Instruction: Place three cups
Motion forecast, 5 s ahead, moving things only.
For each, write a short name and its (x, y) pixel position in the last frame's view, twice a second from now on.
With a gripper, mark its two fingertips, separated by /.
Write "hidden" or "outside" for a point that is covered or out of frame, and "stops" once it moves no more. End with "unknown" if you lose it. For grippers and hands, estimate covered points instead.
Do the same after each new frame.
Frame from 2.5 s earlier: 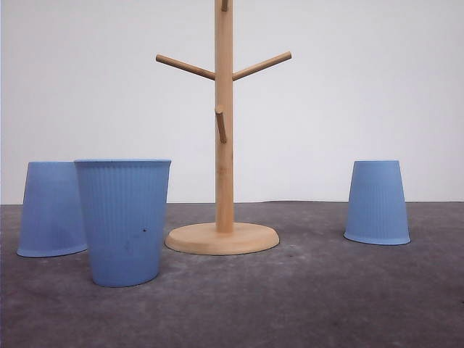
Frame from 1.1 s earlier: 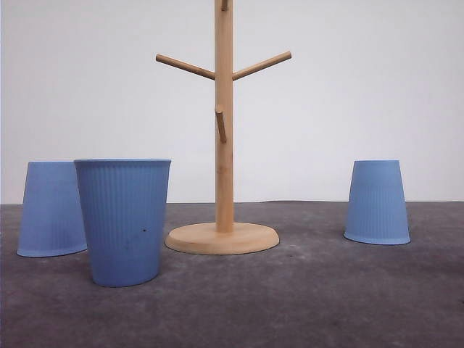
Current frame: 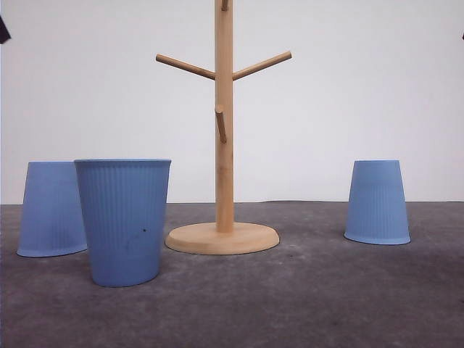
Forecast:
blue ribbed cup: (54, 210) (54, 210) (54, 210) (54, 209) (52, 200) (48, 179) (56, 109) (91, 37) (136, 53) (161, 71) (167, 78)
left gripper: (7, 41)/(0, 58) (62, 83)/(11, 99) (80, 135)/(20, 149) (87, 185)/(28, 197) (79, 176)/(26, 183) (78, 157)/(22, 164) (72, 80)/(22, 107) (94, 6)/(71, 51) (136, 20)/(115, 67) (162, 39)/(139, 85) (168, 46)/(144, 91)
right gripper: (463, 38)/(463, 62) (461, 74)/(463, 96) (460, 80)/(463, 102) (458, 77)/(463, 100) (457, 77)/(463, 99) (457, 77)/(463, 99) (452, 71)/(463, 94) (445, 67)/(463, 90) stops

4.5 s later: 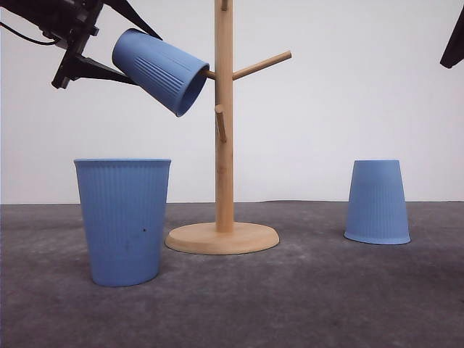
blue ribbed cup: (161, 71) (167, 78) (168, 81) stops
left gripper: (162, 39)/(139, 85) (168, 46)/(144, 91) (171, 37)/(142, 95) (132, 49)/(95, 107) (57, 42)/(30, 99) (20, 33)/(0, 90) (25, 32)/(0, 89) (29, 31)/(0, 87) (31, 30)/(0, 87) (29, 34)/(0, 90) (28, 36)/(0, 92)
right gripper: (444, 65)/(463, 88) (444, 65)/(463, 88) (444, 65)/(463, 88) (444, 65)/(463, 88) (444, 65)/(463, 88) (429, 69)/(456, 91) (406, 74)/(444, 95) (382, 80)/(431, 99) (355, 148)/(410, 163) (339, 189)/(399, 189) (350, 191)/(403, 186)

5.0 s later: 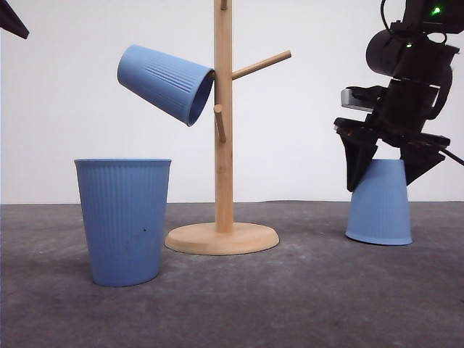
blue ribbed cup: (380, 203) (377, 121) (342, 26) (345, 40) (348, 12) (335, 1) (342, 10) (315, 56) (286, 73) (281, 79) (280, 81)
left gripper: (28, 36)/(0, 92) (28, 36)/(0, 92) (28, 36)/(0, 92) (28, 36)/(0, 92) (29, 35)/(0, 90) (29, 34)/(0, 90) (29, 34)/(0, 90) (29, 34)/(0, 90) (29, 34)/(0, 90) (27, 38)/(0, 94) (21, 51)/(0, 104)
right gripper: (350, 191)/(403, 186) (352, 108)/(403, 113) (333, 13)/(367, 34) (335, 15)/(371, 50) (342, 4)/(373, 24) (330, 0)/(354, 17) (335, 0)/(361, 28) (306, 24)/(337, 72) (279, 42)/(311, 88) (279, 40)/(310, 92) (328, 12)/(365, 66)

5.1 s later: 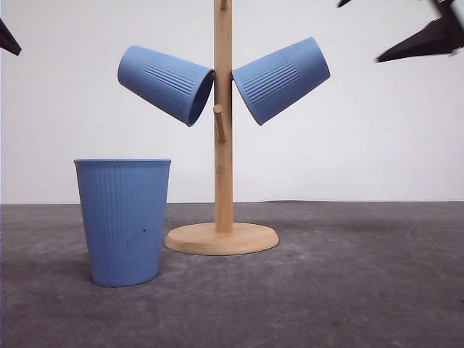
blue ribbed cup: (123, 220) (123, 220) (123, 220) (148, 167) (204, 70) (319, 0) (366, 0) hidden hidden hidden (259, 58)
left gripper: (20, 53)/(0, 106) (46, 80)/(0, 125) (102, 168)/(30, 201) (143, 155)/(105, 179) (187, 101)/(180, 115) (280, 21)/(274, 32) (325, 0)/(319, 3) (313, 0)/(307, 27) (274, 0)/(264, 53) outside outside
right gripper: (338, 7)/(376, 60) (412, 20)/(463, 54) (430, 51)/(463, 83) (427, 46)/(463, 89) (416, 33)/(455, 88) (366, 0)/(399, 22) (362, 0)/(388, 12) outside outside outside (250, 0)/(243, 104)

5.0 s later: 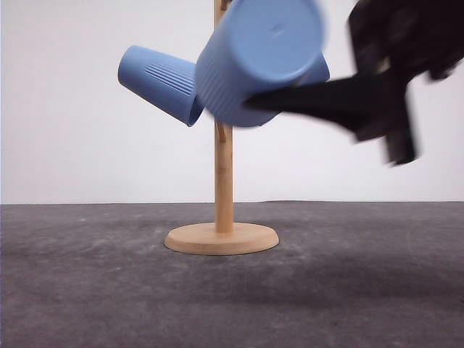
blue ribbed cup: (259, 58) (218, 86) (212, 114) (223, 124) (218, 137) (219, 141) stops
left gripper: outside (20, 22)/(0, 80) (13, 14)/(0, 72) (19, 7)/(0, 65) (22, 6)/(0, 64) (21, 5)/(0, 63) (16, 9)/(0, 67) (12, 8)/(0, 66) (8, 6)/(0, 63) outside outside
right gripper: (250, 0)/(243, 104) (194, 33)/(192, 117) (194, 62)/(188, 142) (206, 76)/(201, 149) (195, 88)/(198, 162) (193, 74)/(194, 151) (179, 49)/(180, 139) outside outside outside outside

